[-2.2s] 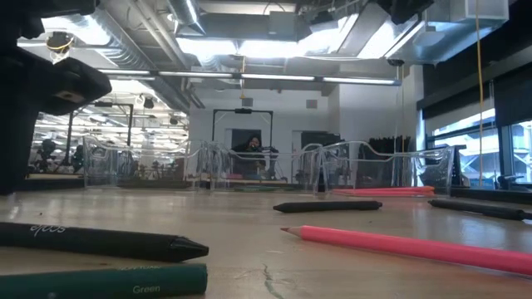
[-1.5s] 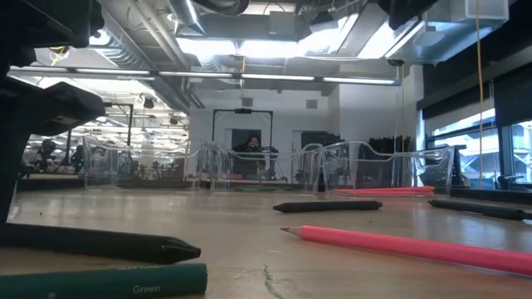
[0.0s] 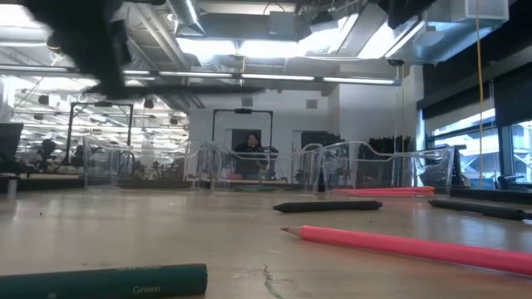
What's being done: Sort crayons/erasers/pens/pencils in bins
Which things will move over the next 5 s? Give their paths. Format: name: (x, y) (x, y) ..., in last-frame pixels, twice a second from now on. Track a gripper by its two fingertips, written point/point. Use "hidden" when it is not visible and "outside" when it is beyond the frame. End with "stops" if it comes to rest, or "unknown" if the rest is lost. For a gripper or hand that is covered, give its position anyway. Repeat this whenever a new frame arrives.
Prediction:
black pen: (175, 91) (172, 90) (168, 104) (161, 140) (154, 176) (153, 184) stops
robot's left gripper: (120, 96)/(119, 94) (161, 68)/(162, 67) (151, 106)/(152, 106) (146, 142)/(147, 143) (142, 155)/(145, 157) (152, 130)/(156, 131) (184, 83)/(185, 80) (203, 77)/(203, 71) (203, 82)/(203, 77) stops
robot's right gripper: (407, 15)/(392, 27) (364, 18)/(359, 23) (358, 11)/(353, 18) (347, 11)/(347, 15) (348, 11)/(347, 15) (367, 33)/(365, 39) (386, 64)/(376, 67) (384, 91)/(368, 95) (383, 175)/(365, 173) (374, 224)/(357, 218) (369, 223)/(362, 220)

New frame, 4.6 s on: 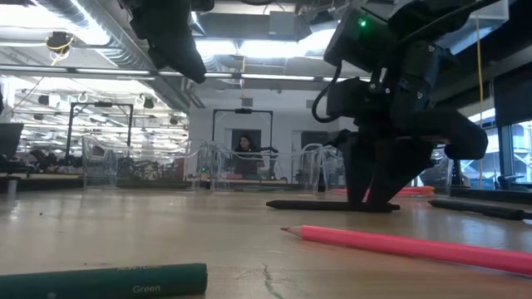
black pen: (332, 206) (332, 206) (291, 180) (225, 80) (202, 145) (209, 181) (215, 193) stops
robot's left gripper: (202, 81)/(202, 75) (202, 81)/(202, 75) (199, 70)/(199, 63) (169, 9)/outside outside outside (175, 13)/(174, 7) (205, 100)/(202, 99) (224, 161)/(220, 162) (235, 188)/(232, 190) (236, 194)/(233, 195)
robot's right gripper: (374, 224)/(357, 218) (368, 222)/(362, 220) (327, 181)/(323, 180) (246, 85)/(246, 86) (220, 44)/(221, 46) (209, 52)/(211, 54) (253, 25)/(253, 27) (295, 1)/(294, 4) (314, 20)/(313, 23) (317, 22)/(316, 26) (317, 23)/(316, 27)

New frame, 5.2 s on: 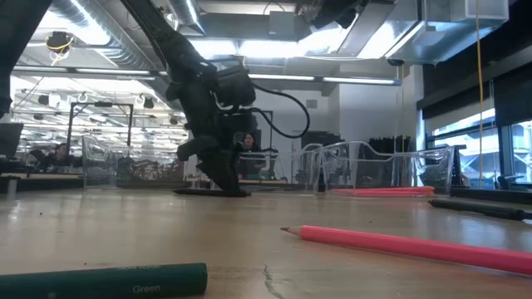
black pen: (212, 193) (215, 193) (204, 155) (179, 100) (149, 136) (147, 163) (151, 182) stops
robot's left gripper: (235, 199)/(232, 200) (231, 201)/(231, 201) (231, 155)/(230, 155) (202, 96)/(202, 96) (171, 140)/(172, 140) (169, 161)/(169, 162) (163, 159)/(165, 161) (188, 104)/(189, 103) (196, 60)/(195, 54) (202, 22)/(201, 14) (174, 16)/(166, 9)
robot's right gripper: (317, 23)/(316, 27) (317, 24)/(316, 27) (317, 24)/(316, 27) (317, 23)/(315, 27) (316, 23)/(315, 27) (316, 23)/(315, 27) (319, 25)/(318, 29) (366, 45)/(365, 48) (441, 55)/(433, 61) outside/(517, 4) outside

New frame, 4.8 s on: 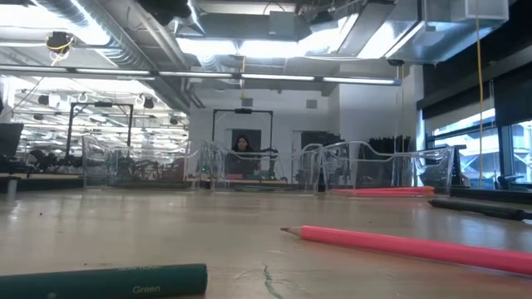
pink pencil: (417, 248) (417, 248) (417, 248) (417, 248) (417, 248) (417, 248) (417, 248) (412, 249) (385, 177) (369, 127) (357, 86)
robot's left gripper: (188, 14)/(182, 6) (174, 15)/(165, 8) (177, 14)/(168, 7) (174, 17)/(166, 10) (174, 17)/(166, 10) (174, 17)/(166, 10) (174, 17)/(166, 9) (174, 17)/(166, 9) (174, 17)/(165, 11) (170, 15)/(161, 10) (194, 20)/(190, 16)
robot's right gripper: outside outside outside outside outside outside outside outside outside (447, 73)/(449, 76) (390, 61)/(391, 62)

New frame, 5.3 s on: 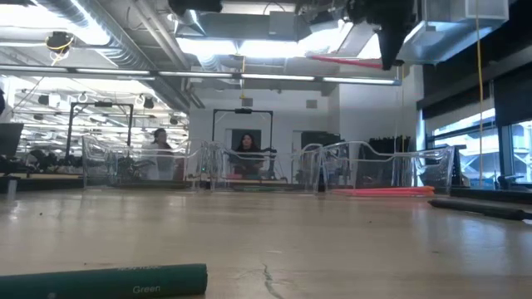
pink pencil: (350, 62) (358, 93) (367, 123) (375, 151) (378, 168) (381, 184) (382, 191) stops
robot's left gripper: (220, 9)/(218, 5) outside outside (234, 2)/outside (234, 3)/outside (232, 7)/(233, 2) (220, 21)/(220, 16) (217, 18)/(217, 12) (217, 17)/(216, 12) stops
robot's right gripper: (385, 70)/(385, 69) (395, 86)/(394, 86) (413, 125)/(412, 124) (418, 148)/(417, 147) (417, 149)/(413, 147) (402, 138)/(400, 136) (380, 64)/(380, 69) (414, 34)/(421, 46) (462, 78)/(477, 81) (456, 108)/(470, 109) (486, 179)/(500, 178)

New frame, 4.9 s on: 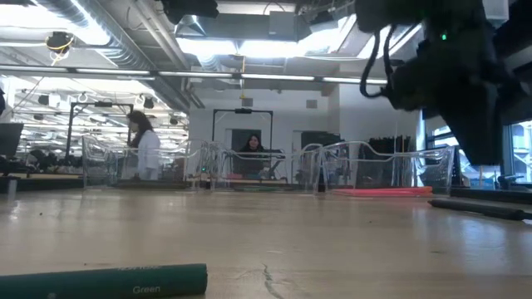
black pen: (480, 209) (479, 209) (475, 209) (461, 208) (438, 208) (382, 175) (313, 110) (256, 65) (216, 58) (189, 69) (172, 92)
robot's left gripper: (217, 13)/(215, 8) (217, 13)/(215, 8) (217, 13)/(216, 8) (217, 13)/(216, 8) (217, 13)/(215, 8) (217, 14)/(215, 8) (216, 14)/(214, 9) (182, 4)/outside (145, 24)/(145, 16) (129, 42)/(130, 36) (129, 42)/(130, 36)
robot's right gripper: (478, 167)/(492, 167) (496, 212)/(510, 210) (497, 226)/(511, 225) (495, 226)/(504, 226) (482, 225)/(485, 226) (429, 194)/(431, 195) (335, 114)/(337, 116) (273, 72)/(274, 74) (224, 63)/(225, 64) (197, 80)/(198, 81) (181, 104)/(182, 105)

